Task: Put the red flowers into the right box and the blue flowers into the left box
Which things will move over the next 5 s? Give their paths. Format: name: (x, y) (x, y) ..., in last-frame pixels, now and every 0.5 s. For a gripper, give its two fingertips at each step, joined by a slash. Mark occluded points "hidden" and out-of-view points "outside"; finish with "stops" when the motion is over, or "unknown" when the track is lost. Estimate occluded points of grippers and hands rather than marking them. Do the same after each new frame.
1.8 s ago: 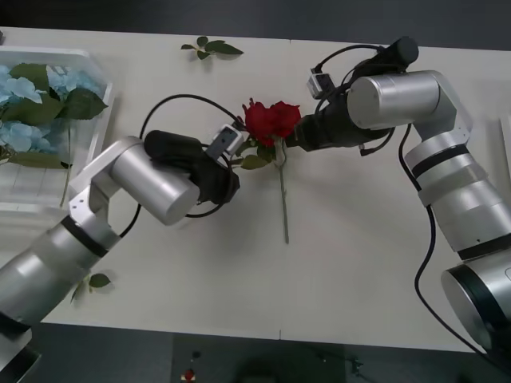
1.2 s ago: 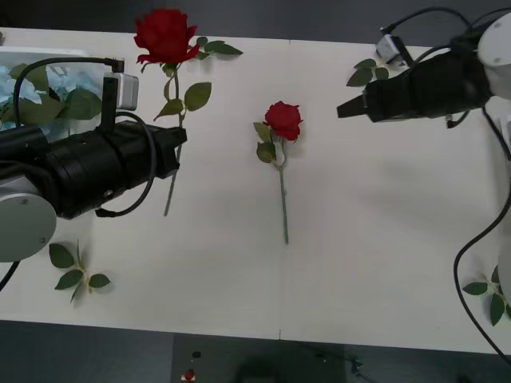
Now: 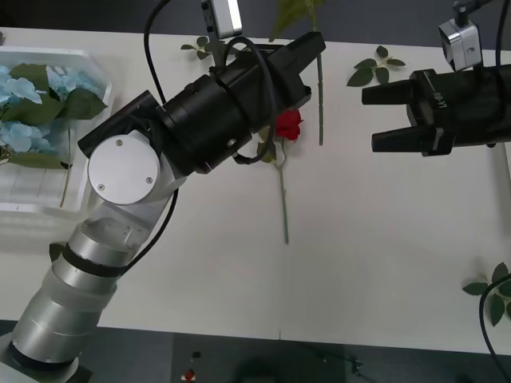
red rose: (311, 28) (327, 24) (334, 24) (341, 24) (348, 24) (396, 24) hidden hidden hidden hidden hidden
robot's left gripper: (318, 35)/(318, 35) (335, 35)/(334, 35) (343, 38)/(342, 38) (341, 42)/(341, 42) (330, 52)/(313, 51) (222, 101)/(207, 99) (215, 118)/(200, 118) (265, 125)/(246, 124) (278, 137)/(256, 137) (294, 142)/(260, 141) (296, 170)/(257, 161)
robot's right gripper: (373, 137)/(363, 96) (326, 137)/(324, 101) (296, 142)/(299, 108) (296, 125)/(296, 122) (296, 123)/(296, 122) (348, 102)/(349, 102) (497, 90)/(497, 90) outside outside outside outside

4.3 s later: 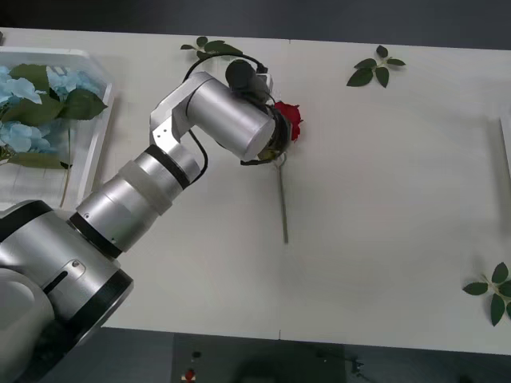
red rose: (280, 155) (280, 155) (280, 155) (263, 164) (246, 173) (234, 180) (232, 181) (232, 181) (235, 182) (237, 182) (226, 152)
robot's left gripper: (283, 136)/(259, 136) (302, 157)/(262, 148) (288, 185)/(250, 175) (281, 183)/(260, 177) (264, 182)/(264, 182) (222, 209)/(209, 205) (248, 187)/(208, 176) (256, 160)/(216, 151) (256, 183)/(218, 175) (246, 181)/(236, 178) (222, 162)/(222, 162)
robot's right gripper: outside outside outside (433, 103)/(472, 104) (366, 104)/(396, 113) (367, 91)/(386, 89) (382, 124)/(379, 96) (378, 148)/(369, 107) (380, 151)/(369, 109) (380, 152)/(369, 110) (384, 150)/(371, 106)

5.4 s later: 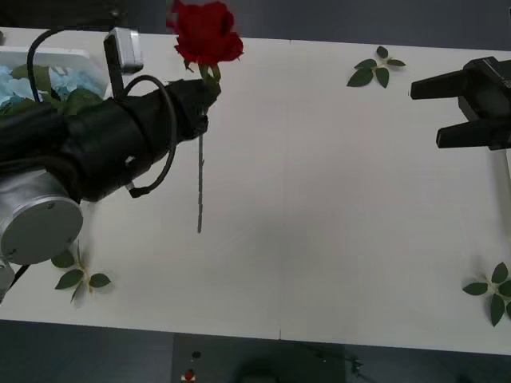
red rose: (204, 89) (268, 44) (309, 51) (343, 56) (341, 56) (342, 55) (370, 46) (465, 34) hidden hidden hidden
robot's left gripper: (209, 93)/(209, 93) outside outside (345, 9)/(345, 9) (346, 10)/(346, 10) (347, 9)/(345, 11) (286, 38)/(272, 48) (194, 103)/(177, 101) (198, 141)/(185, 136) (149, 132)/(148, 116) (157, 137)/(157, 117)
robot's right gripper: (438, 132)/(414, 91) (405, 151)/(380, 117) (343, 169)/(335, 133) (306, 166)/(305, 137) (290, 158)/(291, 144) (291, 151)/(291, 150) (309, 129)/(309, 128) (449, 102)/(449, 101) outside outside outside

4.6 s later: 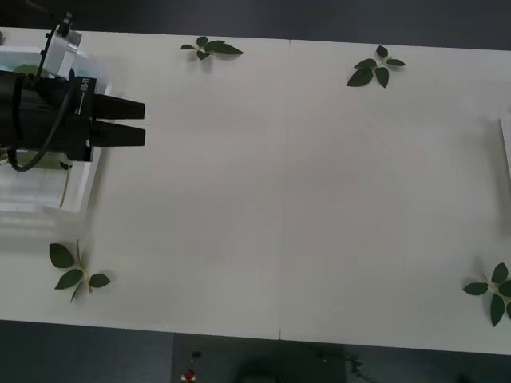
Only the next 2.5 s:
robot's left gripper: (143, 134)/(143, 113) (167, 134)/(165, 113) (184, 122)/(180, 99) (189, 130)/(184, 107) stops
robot's right gripper: outside outside outside (492, 102)/(509, 94) (396, 125)/(403, 97) (365, 158)/(372, 120)

